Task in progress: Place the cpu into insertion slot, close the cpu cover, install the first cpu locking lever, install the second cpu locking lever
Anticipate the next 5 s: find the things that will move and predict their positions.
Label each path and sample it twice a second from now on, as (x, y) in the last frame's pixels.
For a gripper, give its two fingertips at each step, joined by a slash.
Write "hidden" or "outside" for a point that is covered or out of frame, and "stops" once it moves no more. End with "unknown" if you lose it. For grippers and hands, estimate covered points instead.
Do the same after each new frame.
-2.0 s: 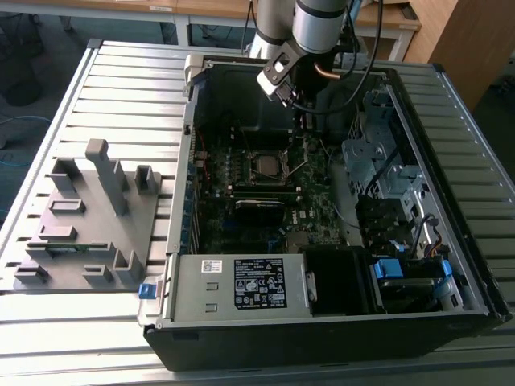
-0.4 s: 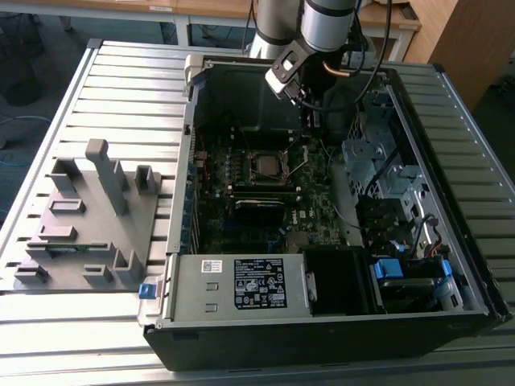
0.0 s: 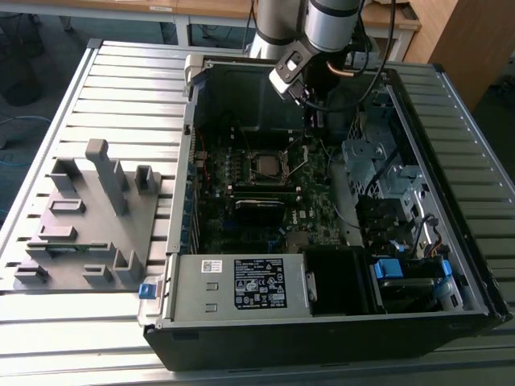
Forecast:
black robot gripper: (311, 137)/(316, 137) (314, 137)/(320, 137) (318, 138)/(323, 138) (321, 138)/(327, 138) (321, 139)/(327, 139) (321, 141)/(327, 141) (321, 143)/(327, 143) (321, 145)/(327, 145) (321, 145)/(326, 145) (318, 145)/(324, 145) (312, 144)/(318, 144)

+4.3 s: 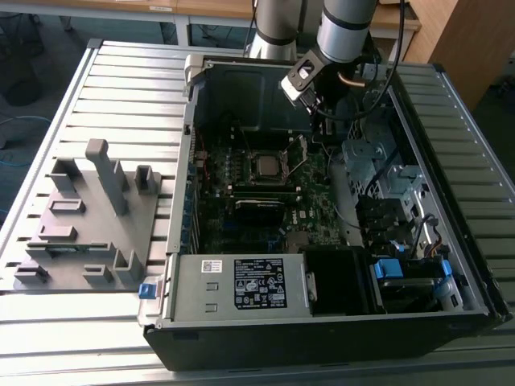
metal CPU socket cover: (295, 155) (293, 155) (290, 154) (288, 154) (285, 154) (281, 156) (275, 160) (269, 165) stops
black robot gripper: (320, 145)/(326, 145) (314, 144)/(320, 144) (309, 144)/(314, 144) (303, 143)/(308, 143) (297, 143)/(302, 143) (292, 142)/(298, 142) (289, 142)/(295, 142) (286, 142)/(291, 142) (284, 143)/(289, 143) stops

